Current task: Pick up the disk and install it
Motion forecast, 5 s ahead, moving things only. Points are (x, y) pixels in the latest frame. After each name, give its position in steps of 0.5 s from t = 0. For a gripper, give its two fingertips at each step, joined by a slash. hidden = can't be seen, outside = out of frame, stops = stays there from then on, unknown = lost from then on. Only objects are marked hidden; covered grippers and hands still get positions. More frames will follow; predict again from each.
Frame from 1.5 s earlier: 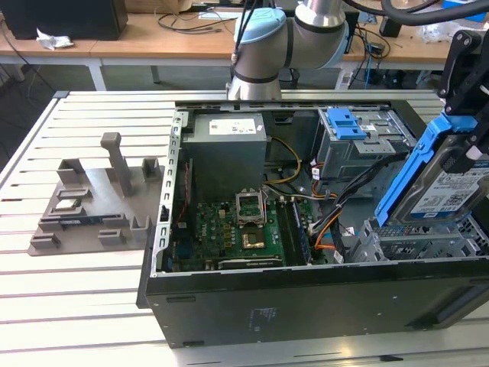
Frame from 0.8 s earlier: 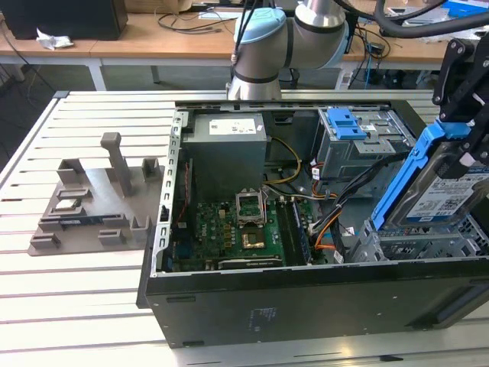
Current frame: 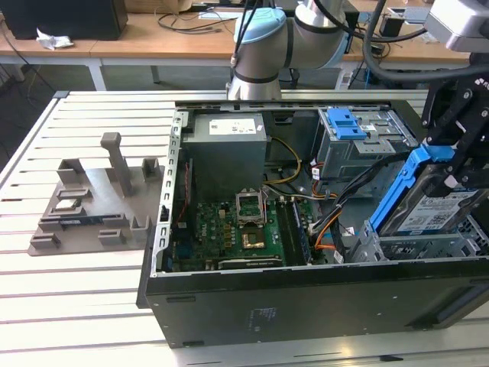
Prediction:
hard disk in blue caddy: (424, 200) (417, 212) (411, 224) (404, 236) (400, 243) stops
black two-finger gripper: (433, 193)/(430, 187) (431, 193)/(426, 184) (428, 193)/(422, 181) (426, 193)/(418, 179) (425, 193)/(417, 178) (426, 190)/(419, 180) (427, 188)/(422, 182) (429, 188)/(424, 183) (433, 189)/(429, 183) (439, 190)/(435, 184) (441, 190)/(436, 184)

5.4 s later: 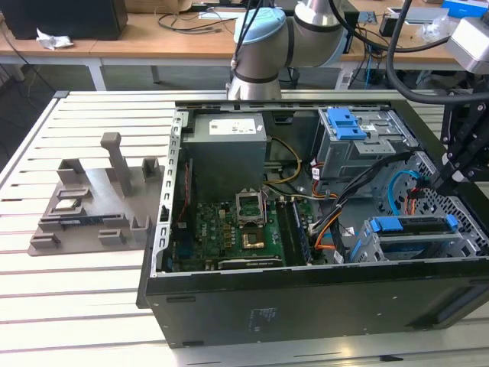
black two-finger gripper: (441, 190)/(436, 184) (445, 194)/(433, 179) (446, 196)/(431, 177) (445, 195)/(429, 179) (444, 195)/(427, 180) (442, 195)/(425, 182) (441, 195)/(423, 183) (437, 193)/(426, 185) (434, 192)/(428, 187) (434, 199)/(428, 194) (434, 206)/(428, 201)

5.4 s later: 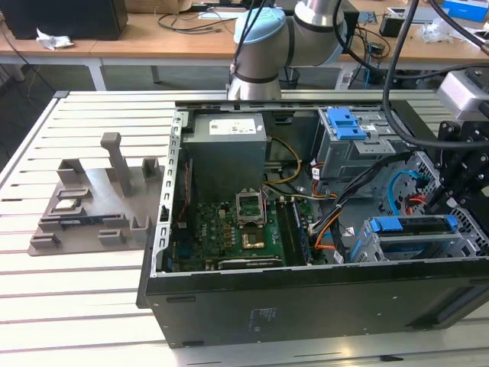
black two-finger gripper: (434, 211)/(429, 206) (432, 215)/(427, 210) (431, 218)/(425, 214) (430, 219)/(425, 215) (429, 220)/(424, 216) (430, 222)/(423, 214) (436, 211)/(429, 204) (442, 202)/(435, 195) (450, 192)/(443, 185) (451, 191)/(444, 183) (454, 192)/(443, 179)

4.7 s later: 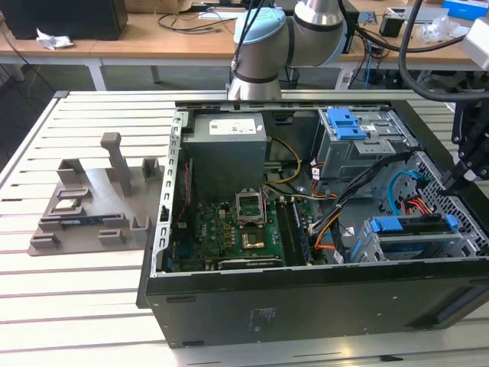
blue SATA data cable: (400, 187) (400, 187) (400, 187) (400, 187) (400, 188) (400, 189) (400, 191) (400, 193) (400, 195) stops
black two-finger gripper: (452, 190)/(444, 183) (455, 194)/(442, 177) (449, 194)/(436, 176) (429, 190)/(420, 181) (425, 189)/(416, 179) (421, 191)/(414, 180) (421, 196)/(413, 186) (420, 201)/(413, 193) (419, 206)/(412, 199) (418, 211)/(412, 206) (418, 214)/(412, 208)

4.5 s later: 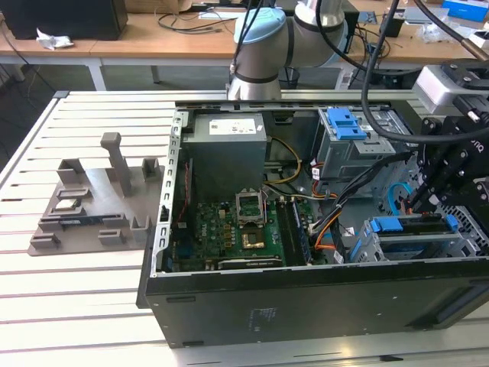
black two-finger gripper: (418, 211)/(412, 206) (418, 214)/(412, 208) (418, 217)/(412, 211) (418, 219)/(413, 214) stops

